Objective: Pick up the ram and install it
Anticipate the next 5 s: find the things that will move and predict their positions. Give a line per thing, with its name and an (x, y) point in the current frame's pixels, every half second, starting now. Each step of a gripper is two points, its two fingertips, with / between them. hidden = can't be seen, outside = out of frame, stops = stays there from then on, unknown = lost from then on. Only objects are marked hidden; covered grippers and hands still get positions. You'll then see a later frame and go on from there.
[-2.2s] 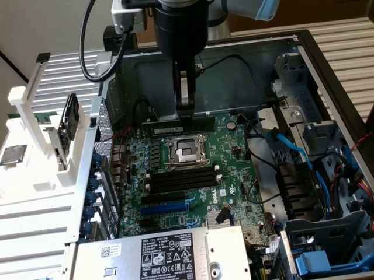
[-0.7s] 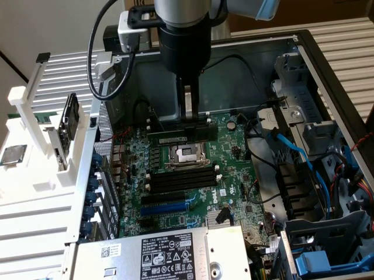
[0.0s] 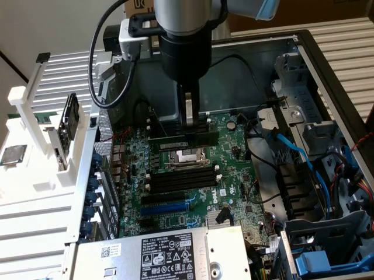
green RAM stick: (184, 142) (185, 147) (185, 151) (184, 155) (184, 158) (184, 161) (184, 164) stops
black robot gripper: (191, 140)/(191, 135) (192, 144)/(191, 139) (191, 149)/(191, 143) (191, 153)/(190, 148) (191, 157)/(190, 152) (191, 161)/(190, 155) (191, 163)/(191, 158) stops

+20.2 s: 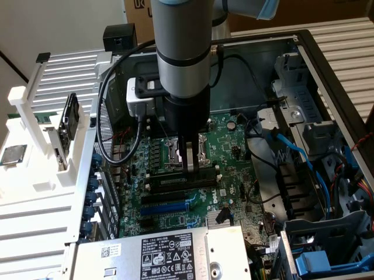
black robot gripper: (191, 178)/(191, 173) (191, 178)/(191, 173) (191, 179)/(191, 174) (191, 180)/(191, 174) (191, 180)/(191, 174) (191, 178)/(190, 172) (190, 175)/(189, 165) (189, 173)/(188, 164) (188, 172)/(187, 164) stops

